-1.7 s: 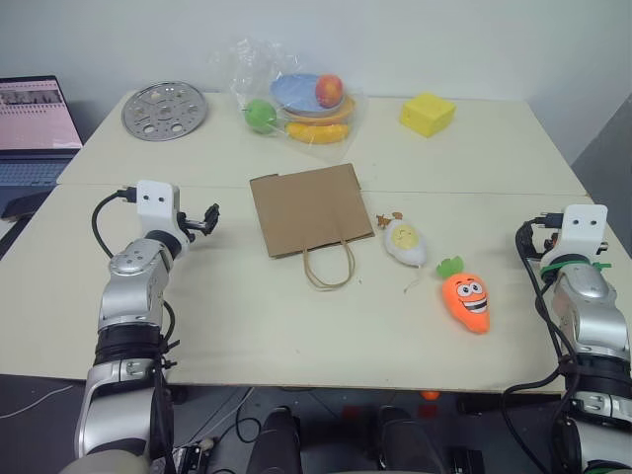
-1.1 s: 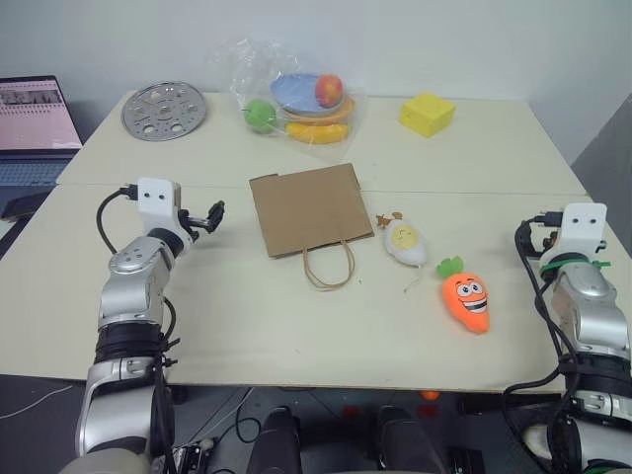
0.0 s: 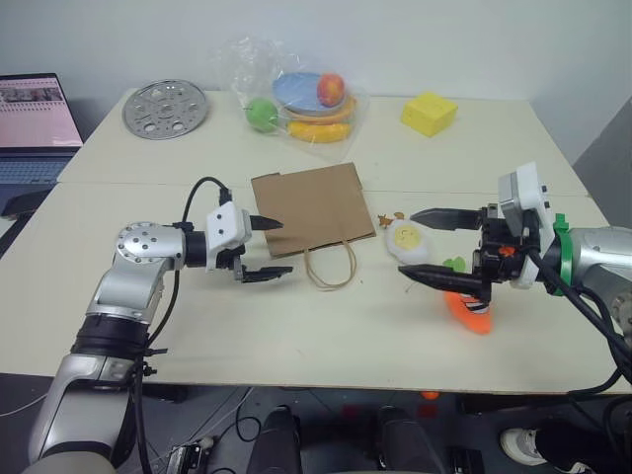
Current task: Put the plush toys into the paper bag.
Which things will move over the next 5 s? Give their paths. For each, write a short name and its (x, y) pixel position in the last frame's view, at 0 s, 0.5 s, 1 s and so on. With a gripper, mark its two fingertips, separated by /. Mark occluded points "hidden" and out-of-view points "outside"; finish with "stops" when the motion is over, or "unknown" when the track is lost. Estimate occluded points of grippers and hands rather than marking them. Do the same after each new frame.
brown paper bag: (313, 211) (313, 211) (313, 211) (313, 211) (316, 205) (320, 198) (320, 202) (316, 204) (300, 191) (296, 181) (297, 190)
left gripper: (293, 269)/(283, 225) (309, 274)/(302, 231) (324, 280)/(321, 237) (336, 279)/(336, 245) (334, 228)/(333, 217) (333, 175)/(330, 171) (336, 172)/(333, 168) (331, 151)/(328, 147) (304, 65)/(301, 60) (297, 49)/(294, 44) (308, 106)/(305, 101)
right gripper: (398, 269)/(410, 217) (399, 269)/(413, 219) (399, 269)/(416, 221) (400, 269)/(419, 222) (387, 261)/(408, 218) (363, 241)/(381, 211) (338, 217)/(345, 209) (322, 218)/(328, 213) (321, 231)/(327, 226) (322, 227)/(328, 222) (345, 215)/(364, 203)

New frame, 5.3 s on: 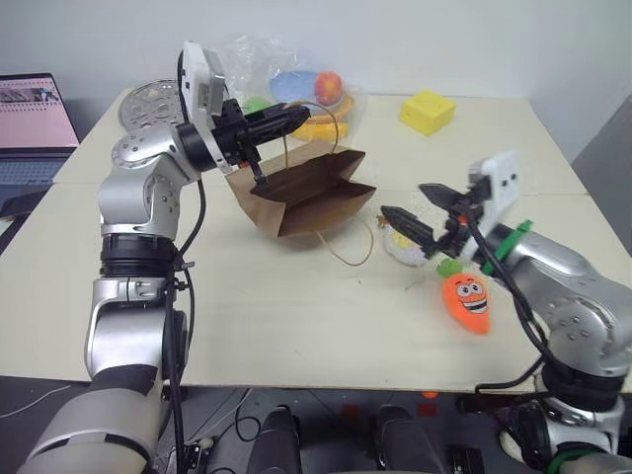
orange carrot plush toy: (464, 297) (464, 297) (464, 297) (423, 258) (371, 208) (312, 196) (290, 194) (294, 202) (297, 211) stops
white and yellow egg plush toy: (403, 241) (403, 241) (403, 241) (403, 241) (403, 241) hidden hidden hidden (403, 241) (403, 229) (387, 213)
left gripper: (311, 115)/(308, 110) (313, 121)/(310, 118) (314, 123)/(312, 119) (317, 124)/(315, 120) (320, 124)/(318, 120) (322, 123)/(320, 119) (324, 128)/(322, 123) (325, 131)/(323, 126) stops
right gripper: (380, 207)/(418, 186) (433, 287)/(476, 274) (445, 306)/(480, 294) (414, 268)/(441, 255) (375, 217)/(392, 205) (318, 203)/(333, 189) (287, 201)/(304, 182) (327, 225)/(353, 203) (377, 254)/(411, 234) (402, 248)/(421, 238) (394, 233)/(409, 225)

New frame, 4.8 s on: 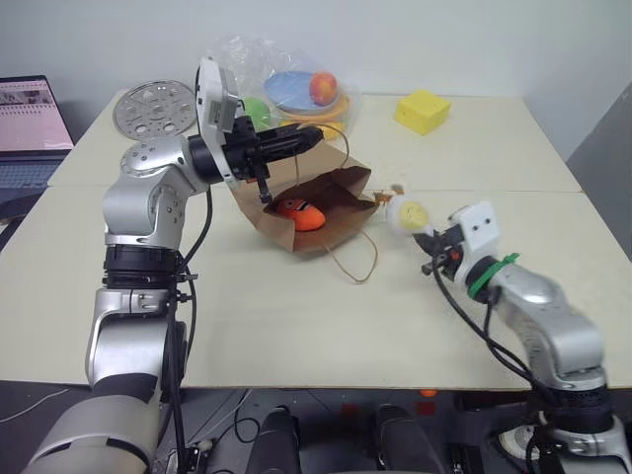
brown paper bag: (302, 199) (302, 199) (302, 199) (302, 199) (302, 199) (302, 199) (301, 198) (307, 207) (315, 219) (322, 228) (323, 226)
orange carrot plush toy: (297, 213) (297, 213) (297, 213) (297, 213) (299, 213) (300, 213) (295, 211) (298, 222) (302, 237) (306, 249) (306, 249)
white and yellow egg plush toy: (407, 214) (357, 211) (330, 198) (318, 193) (326, 199) (326, 199) (322, 197) hidden hidden hidden (338, 221)
left gripper: (324, 134)/(322, 130) (323, 135)/(321, 131) (327, 137)/(325, 133) (330, 138)/(328, 134) (329, 139)/(328, 134) (330, 139)/(328, 135) (328, 138)/(326, 134) (327, 146)/(324, 141) (325, 155)/(322, 149) (315, 170)/(308, 157) (279, 222)/(262, 187)
right gripper: (413, 235)/(428, 227) (366, 230)/(380, 221) (334, 212)/(348, 202) (319, 206)/(338, 188) (346, 228)/(381, 203) (365, 253)/(390, 237) (365, 245)/(374, 240) (362, 223)/(368, 219) (358, 200)/(364, 195) (355, 182)/(371, 172) (375, 184)/(402, 149)

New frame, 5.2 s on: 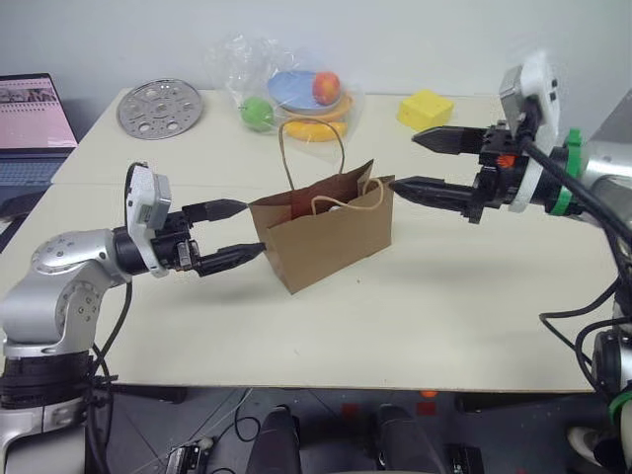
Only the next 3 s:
brown paper bag: (323, 225) (325, 218) (327, 218) (327, 218) (331, 218) (349, 230) (368, 247)
orange carrot plush toy: (306, 249) (307, 242) (307, 242) (307, 242) (309, 241) (325, 251) (343, 265)
white and yellow egg plush toy: (338, 221) hidden hidden hidden hidden hidden (378, 246)
left gripper: (266, 246)/(248, 205) (290, 242)/(269, 203) (275, 233)/(247, 197) (297, 228)/(271, 195) (290, 222)/(280, 211) (301, 226)/(295, 220) (317, 236)/(312, 230)
right gripper: (388, 185)/(411, 138) (357, 232)/(363, 171) (358, 226)/(371, 167) (358, 228)/(371, 169) (361, 228)/(375, 167) (400, 218)/(411, 158) (445, 210)/(452, 151)

